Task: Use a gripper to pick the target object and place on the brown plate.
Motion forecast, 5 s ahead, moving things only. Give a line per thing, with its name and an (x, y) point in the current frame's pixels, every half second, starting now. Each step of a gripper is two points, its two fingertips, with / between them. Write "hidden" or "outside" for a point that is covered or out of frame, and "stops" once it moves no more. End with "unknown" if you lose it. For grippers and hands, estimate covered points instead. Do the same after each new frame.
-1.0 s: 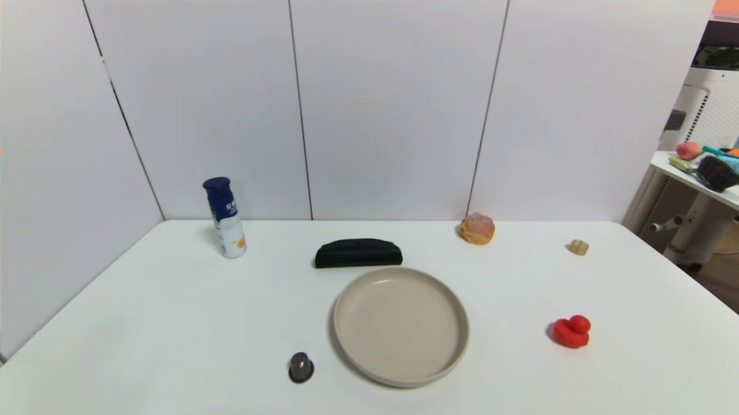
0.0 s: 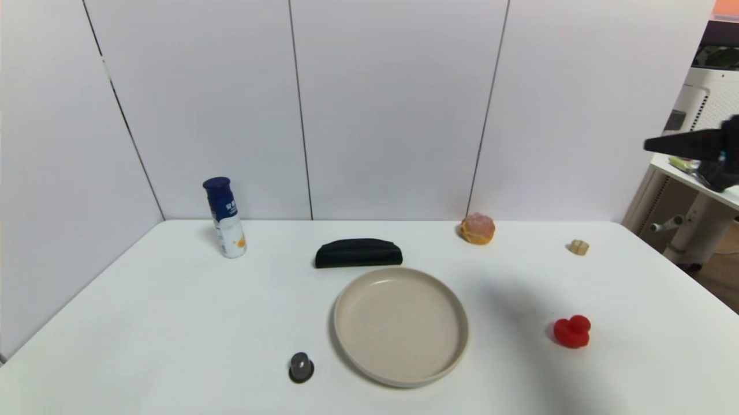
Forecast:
small wooden cylinder: (578, 247) (578, 247) (578, 247) (578, 247) (578, 247) (578, 247) (580, 242) (569, 227) (525, 243) (463, 311) (406, 354)
black robot gripper: (644, 143)/(649, 146) (609, 184)/(634, 188) (574, 225)/(618, 229) (560, 242)/(610, 246) (559, 243)/(606, 246) (564, 243)/(595, 246) (570, 239)/(590, 241) (557, 223)/(577, 226) (512, 232)/(531, 236) (453, 284)/(466, 289) (408, 307)/(414, 313)

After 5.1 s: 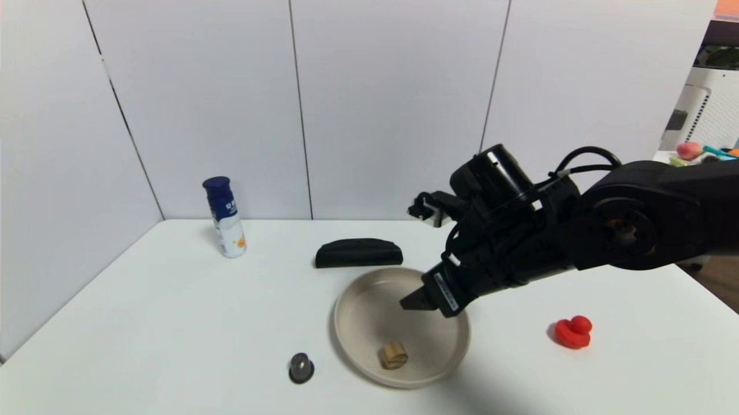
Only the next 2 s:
small wooden cylinder: (393, 355) (386, 356) (420, 344) stops
black robot gripper: (401, 302)/(406, 308) (527, 291)/(532, 297) (696, 410)/(707, 414) outside outside

